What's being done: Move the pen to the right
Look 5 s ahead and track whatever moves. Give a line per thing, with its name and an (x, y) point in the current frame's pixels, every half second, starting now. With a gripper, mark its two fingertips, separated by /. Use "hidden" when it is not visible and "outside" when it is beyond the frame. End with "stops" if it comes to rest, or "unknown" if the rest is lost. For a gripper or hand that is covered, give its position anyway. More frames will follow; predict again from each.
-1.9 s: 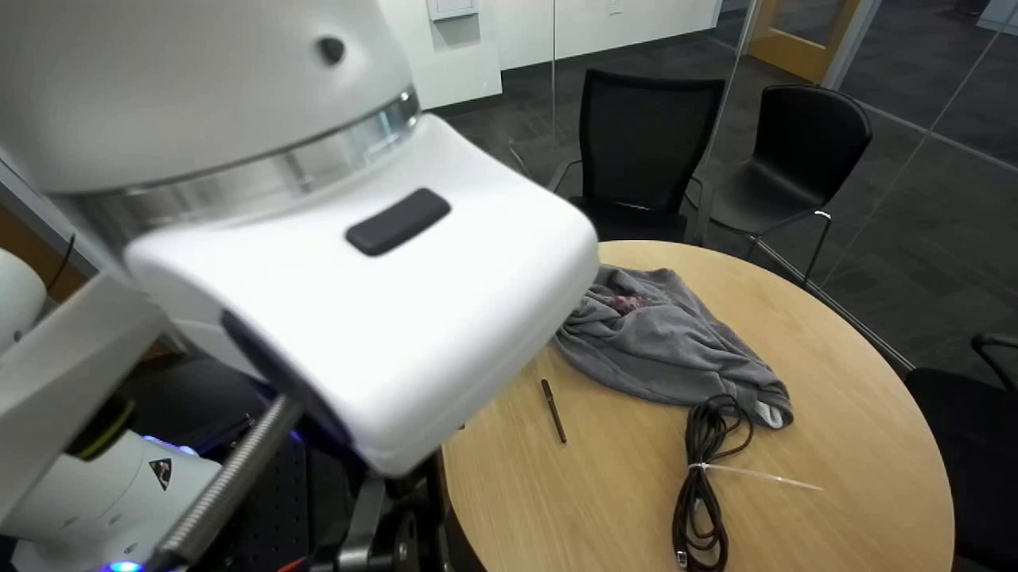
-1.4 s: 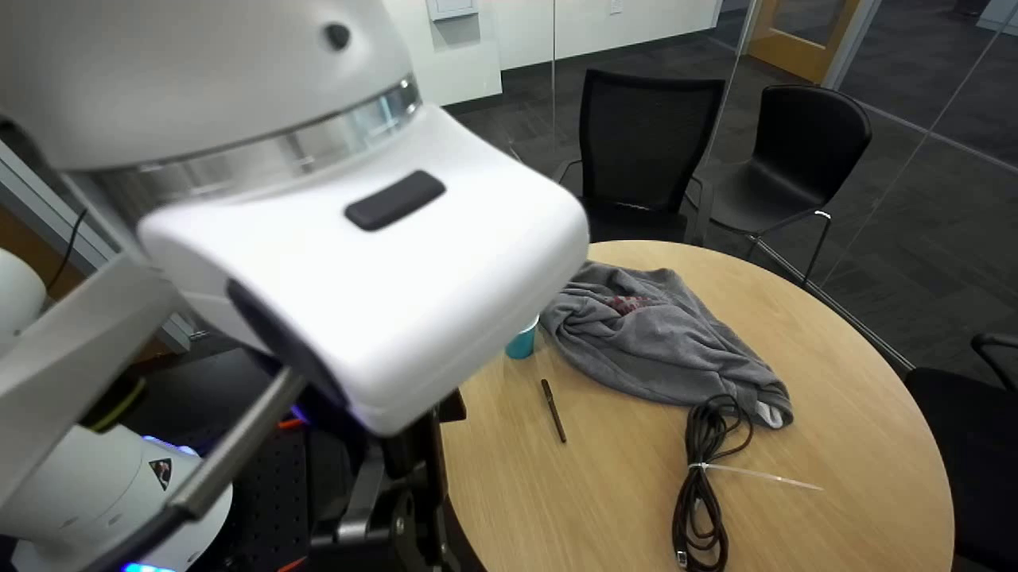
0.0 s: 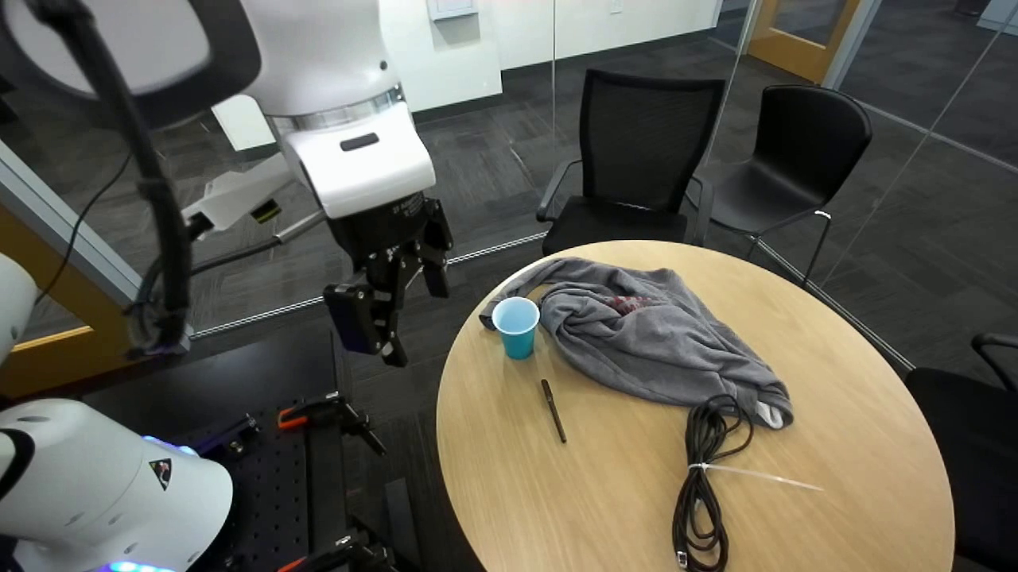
gripper: (405, 359)/(443, 296) (453, 331)/(484, 277) (473, 330)/(504, 286) (488, 340)/(521, 304) (491, 372)/(527, 342) (494, 375)/(530, 346) (499, 377)/(538, 351) (503, 386)/(543, 363) (513, 398)/(554, 380) (524, 408)/(567, 395) (534, 414)/(576, 402)

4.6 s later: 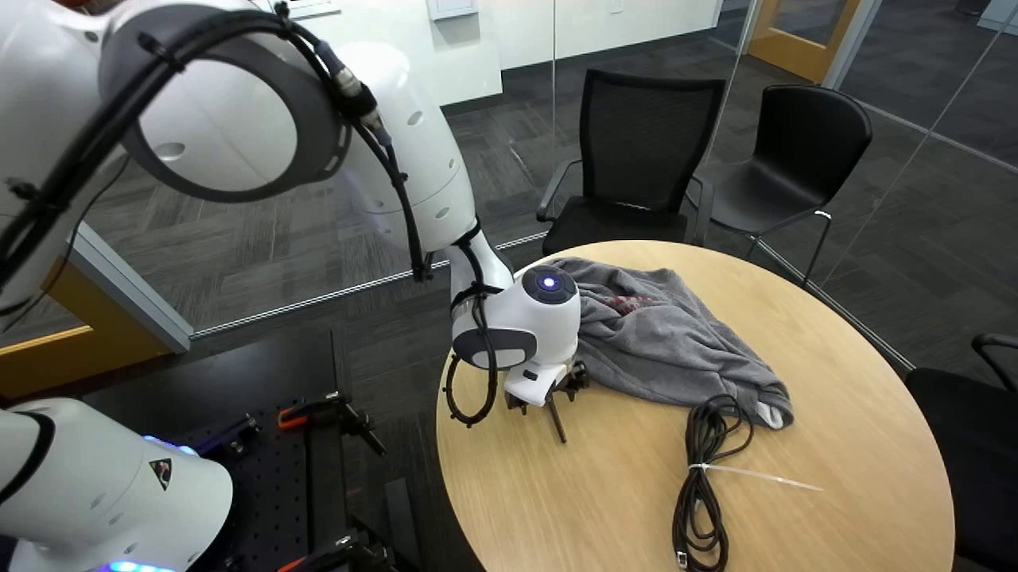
black pen: (553, 411) (553, 411) (556, 410) (558, 409) (560, 408) (571, 414) (591, 428) (607, 431) (620, 435) (624, 441) (627, 448)
gripper: (527, 411)/(569, 398) (536, 414)/(576, 402) (542, 416)/(575, 406) (554, 413)/(566, 409) (559, 411)/(564, 409) (568, 415)/(574, 413) (589, 428)/(595, 428) (612, 433)/(618, 433) (618, 435)/(624, 435) (621, 441)/(627, 441) (626, 448)/(632, 449)

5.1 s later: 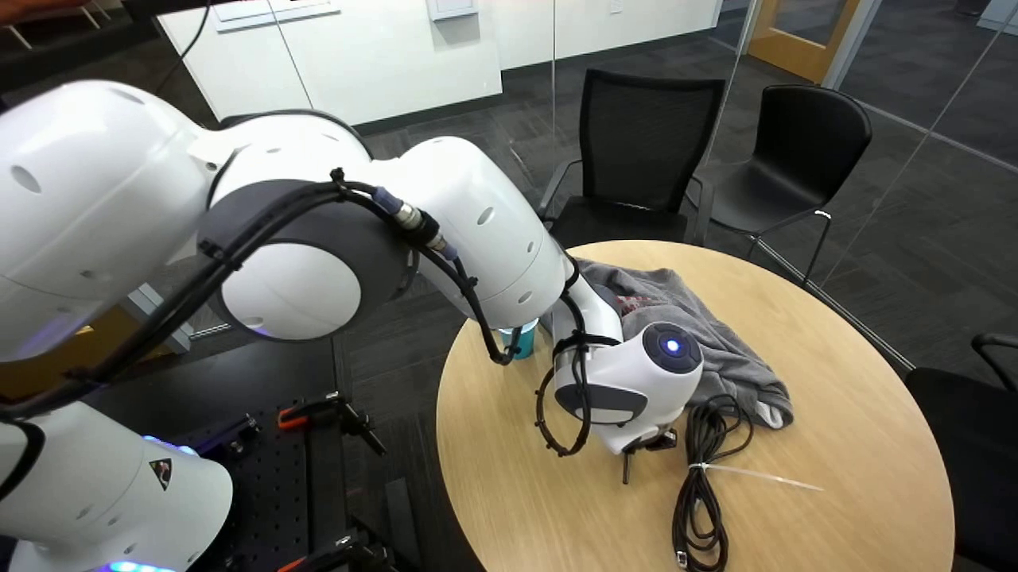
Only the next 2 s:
gripper: (626, 449)/(632, 450) (617, 446)/(643, 451) (605, 437)/(655, 443) (585, 426)/(637, 430) (564, 412)/(618, 414)

